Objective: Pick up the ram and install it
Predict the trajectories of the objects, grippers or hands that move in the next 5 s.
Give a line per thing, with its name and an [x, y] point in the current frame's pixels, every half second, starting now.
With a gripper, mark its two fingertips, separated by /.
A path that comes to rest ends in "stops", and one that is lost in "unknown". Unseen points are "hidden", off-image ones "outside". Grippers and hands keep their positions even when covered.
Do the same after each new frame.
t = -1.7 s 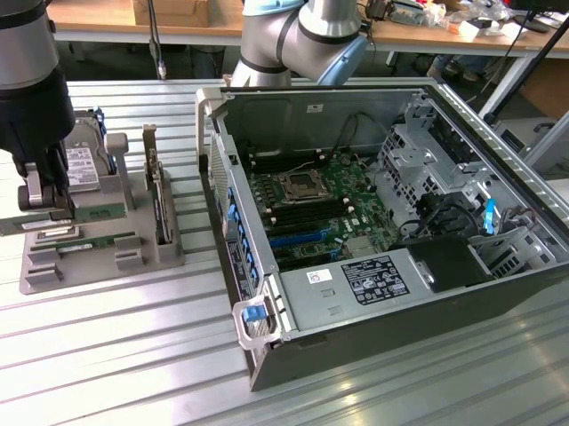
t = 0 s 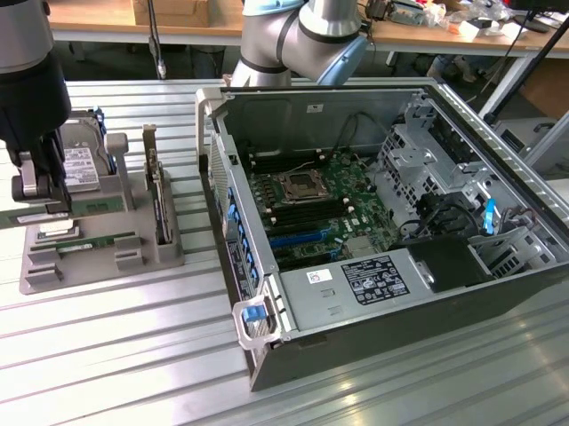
green RAM stick: [54, 213] [53, 210] [51, 208] [50, 205] [48, 202] [47, 198] [46, 195] [44, 191] [42, 188] [40, 184] [40, 181]
gripper: [61, 206]/[61, 208] [60, 203]/[60, 205] [58, 201]/[58, 202] [57, 197]/[57, 199] [56, 195]/[56, 196] [54, 191]/[54, 193] [53, 189]/[53, 190] [51, 184]/[51, 186] [49, 181]/[49, 183] [47, 177]/[47, 179] [46, 175]/[46, 176]

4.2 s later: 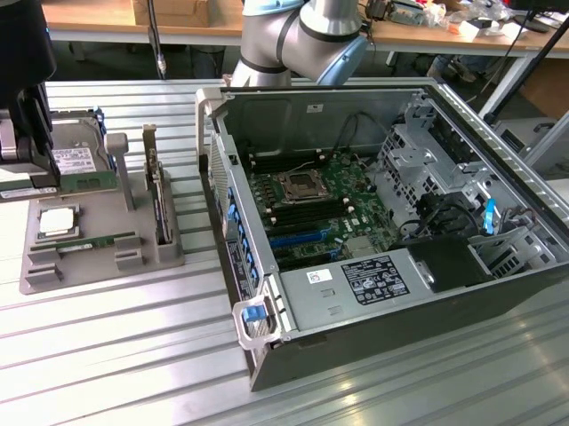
green RAM stick: [42, 187] [40, 183] [39, 181] [38, 179] [37, 176] [35, 173] [34, 171] [33, 168] [32, 166] stops
gripper: [48, 180]/[48, 181] [47, 176]/[47, 178] [46, 174]/[46, 176] [44, 171]/[44, 173] [43, 169]/[43, 170] [42, 166]/[42, 168] [41, 165]/[41, 166] [40, 162]/[40, 164] [39, 160]/[38, 161] stops

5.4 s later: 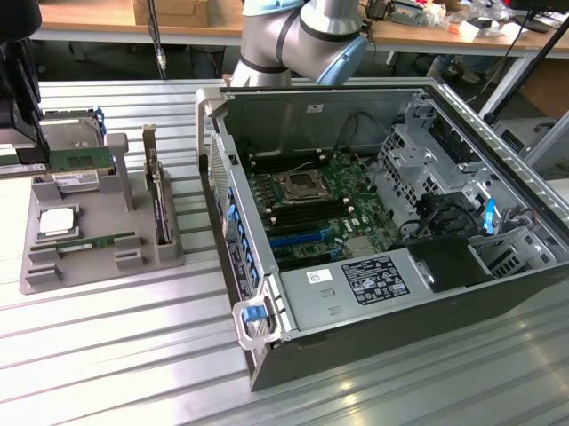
green RAM stick: [30, 163] [32, 163] [33, 163] [36, 163] [40, 163] [46, 163] [52, 163] [58, 163] [64, 162] [70, 162] [75, 162]
gripper: [37, 157]/[37, 158] [38, 157]/[38, 158] [39, 157]/[39, 158] [40, 157]/[40, 158] [48, 156]/[48, 158] [55, 156]/[54, 157] [61, 155]/[61, 157] [67, 155]/[67, 157] [70, 155]/[70, 157] [76, 155]/[76, 156] [81, 155]/[81, 156]

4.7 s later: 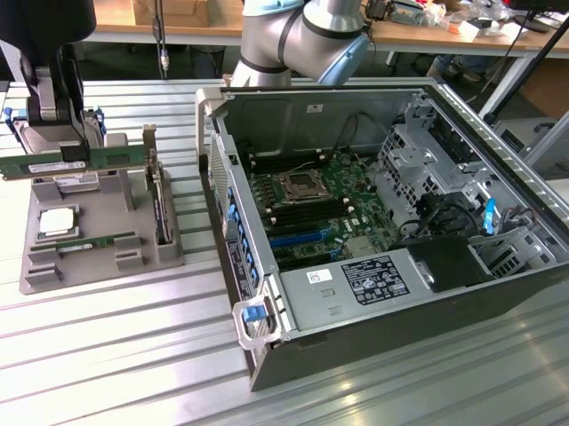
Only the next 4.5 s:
green RAM stick: [72, 162] [77, 162] [82, 162] [85, 162] [90, 162] [95, 161] [99, 161] [103, 161] [107, 161] [111, 161]
gripper: [78, 155]/[78, 156] [83, 155]/[83, 156] [88, 154]/[88, 156] [92, 154]/[92, 156] [97, 154]/[97, 155] [101, 154]/[101, 155] [105, 154]/[105, 155] [110, 153]/[110, 155] [113, 153]/[113, 155] [117, 153]/[117, 154]

